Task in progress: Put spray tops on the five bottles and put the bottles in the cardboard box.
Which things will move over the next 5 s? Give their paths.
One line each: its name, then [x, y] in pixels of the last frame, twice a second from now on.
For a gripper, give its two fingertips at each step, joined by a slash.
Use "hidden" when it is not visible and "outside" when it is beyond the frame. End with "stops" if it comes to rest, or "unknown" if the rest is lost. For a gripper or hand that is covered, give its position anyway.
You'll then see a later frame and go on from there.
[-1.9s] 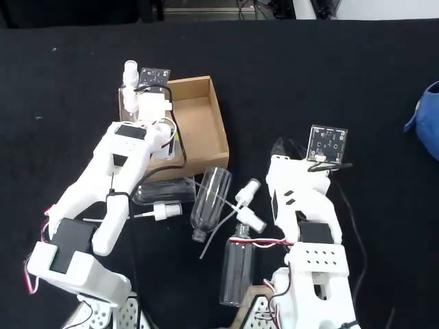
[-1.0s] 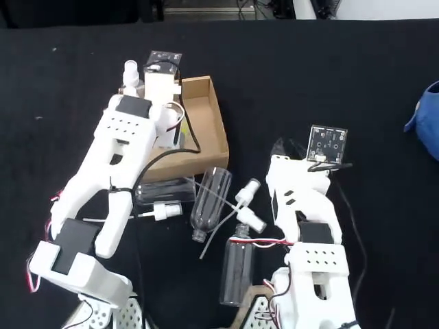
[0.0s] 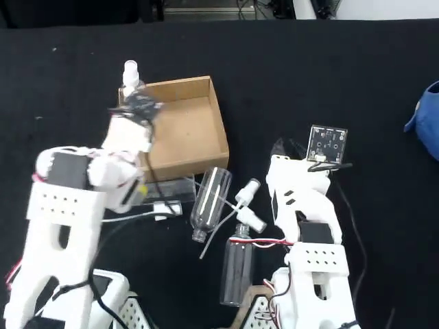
clear plastic bottle: [237, 267] [237, 267] [237, 267] [237, 267] [237, 267] [237, 267] [237, 267] [237, 267] [235, 267] [227, 269] [220, 268]
left gripper: [120, 164]/[151, 188] [109, 171]/[144, 194] [98, 178]/[137, 199] [88, 184]/[132, 204] [84, 184]/[134, 208] [112, 191]/[161, 228] [183, 217]/[219, 257] [216, 230]/[251, 255] [220, 248]/[256, 263] [217, 253]/[248, 266] [213, 251]/[240, 265]
right gripper: [280, 138]/[288, 138] [280, 138]/[288, 138] [280, 138]/[288, 138] [280, 138]/[288, 138] [280, 138]/[288, 138] [280, 139]/[289, 139] [343, 150]/[351, 150] [374, 173]/[382, 174] [370, 177]/[378, 179] [358, 185]/[365, 187] [352, 190]/[359, 191]

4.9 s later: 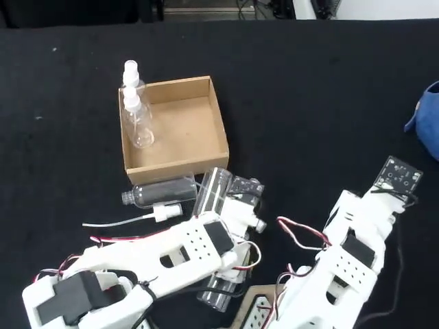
clear plastic bottle: [226, 273] [196, 246] [136, 223] [54, 220] [23, 241] [24, 243] [17, 245] [7, 246] [7, 249] [7, 248] [14, 240]
left gripper: [217, 256]/[246, 269] [193, 229]/[219, 250] [139, 204]/[163, 230] [53, 203]/[84, 227] [18, 216]/[59, 241] [19, 218]/[58, 240] [12, 221]/[46, 242] [2, 225]/[30, 244] [0, 227]/[31, 246] [0, 225]/[26, 241] [4, 211]/[28, 211]
right gripper: [353, 190]/[360, 191] [349, 188]/[356, 190] [347, 188]/[355, 189] [347, 188]/[355, 189] [347, 188]/[355, 189] [347, 188]/[355, 189] [347, 188]/[354, 189] [346, 188]/[354, 190] [346, 188]/[354, 190] [342, 187]/[350, 188] [315, 183]/[326, 180]

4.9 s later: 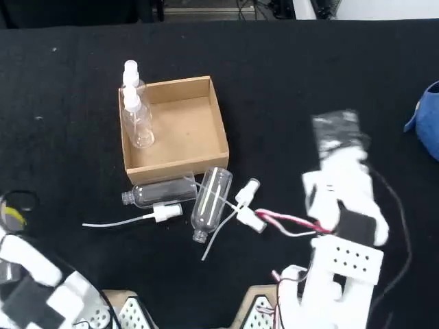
clear plastic bottle: [7, 248] [42, 208] [57, 193] [58, 195] [60, 196] [67, 197] stops
clear plastic bottle: [210, 202] [210, 202] [210, 202] [210, 202] [208, 208] [216, 208] stops
white spray top with tube: [240, 223] [240, 223] [240, 223] [240, 223] [272, 214] [323, 195] [353, 185] hidden [343, 199] [340, 197] [333, 217]
white spray top with tube: [237, 194] [237, 194] [237, 194] [237, 194] [241, 187] [240, 163] [235, 160] stops
left gripper: [0, 218]/[22, 219] [19, 185]/[50, 179] [28, 175]/[64, 166] [29, 177]/[66, 169] [32, 179]/[70, 169] [43, 180]/[80, 168] [43, 180]/[81, 168] stops
right gripper: [322, 180]/[332, 178] [287, 194]/[301, 187] [256, 214]/[272, 200] [246, 225]/[258, 210] [280, 222]/[289, 209] [331, 211]/[342, 200] [357, 202]/[369, 194] [353, 192]/[367, 194] [335, 200]/[348, 207] [329, 204]/[342, 212] [332, 210]/[333, 223]

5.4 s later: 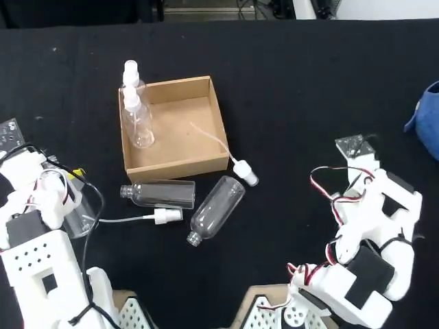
clear plastic bottle: [68, 199] [68, 199] [68, 199] [70, 191] [72, 184] [75, 176] [102, 170] [151, 168] [170, 169] [170, 166] [169, 164]
white spray top with tube: [351, 223] [350, 218] [342, 209] [312, 163] [282, 116] [252, 70] [223, 58] [214, 48] [189, 43] [174, 51] [158, 59]
left gripper: [45, 182]/[83, 171] [45, 182]/[83, 171] [45, 182]/[83, 171] [45, 175]/[85, 163] [46, 167]/[86, 155] [47, 159]/[88, 147] [81, 146]/[123, 144] [135, 141]/[175, 151] [157, 139]/[195, 152] [156, 133]/[195, 146] [155, 128]/[195, 141]
right gripper: [351, 208]/[342, 218] [350, 202]/[340, 211] [344, 199]/[335, 211] [308, 156]/[313, 162] [273, 113]/[290, 114] [237, 70]/[268, 65] [205, 51]/[237, 43] [194, 38]/[230, 31] [169, 34]/[204, 26] [153, 43]/[187, 33] [138, 52]/[170, 40]

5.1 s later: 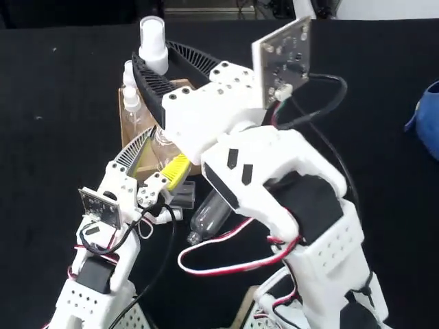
clear plastic bottle: [169, 163] [169, 163] [171, 164] [171, 165] [164, 159] [154, 145] [149, 128] [143, 133] [142, 139] [139, 141] [138, 142]
white spray top with tube: [155, 60] [161, 93] [168, 138] [169, 139] [160, 134] [148, 121] [142, 103] [137, 109] [138, 115] [134, 119] [132, 121]
left gripper: [155, 127]/[195, 140] [155, 127]/[195, 140] [156, 128]/[196, 141] [157, 134]/[196, 146] [148, 126]/[189, 137] [135, 113]/[179, 121] [129, 99]/[174, 105] [122, 105]/[165, 109] [124, 114]/[164, 117] [121, 118]/[158, 121] [119, 120]/[156, 122]
right gripper: [134, 53]/[167, 42] [140, 88]/[169, 75] [164, 123]/[186, 103] [242, 108]/[254, 103] [250, 124]/[260, 122] [255, 134]/[263, 133] stops

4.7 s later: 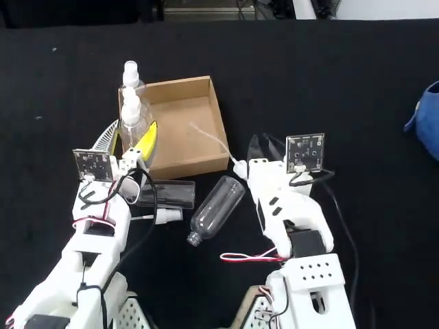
white spray top with tube: [132, 120] [132, 121] [132, 122] [132, 123] [130, 124] [127, 125] [127, 126] [128, 129] [136, 134] stops
left gripper: [119, 119]/[156, 122] [120, 121]/[156, 123] [121, 122]/[157, 123] [121, 123]/[157, 124] [119, 124]/[155, 125] [115, 126]/[152, 126] [115, 128]/[151, 127] [114, 132]/[153, 131] [112, 132]/[160, 133] [110, 132]/[157, 132] [109, 132]/[156, 132]

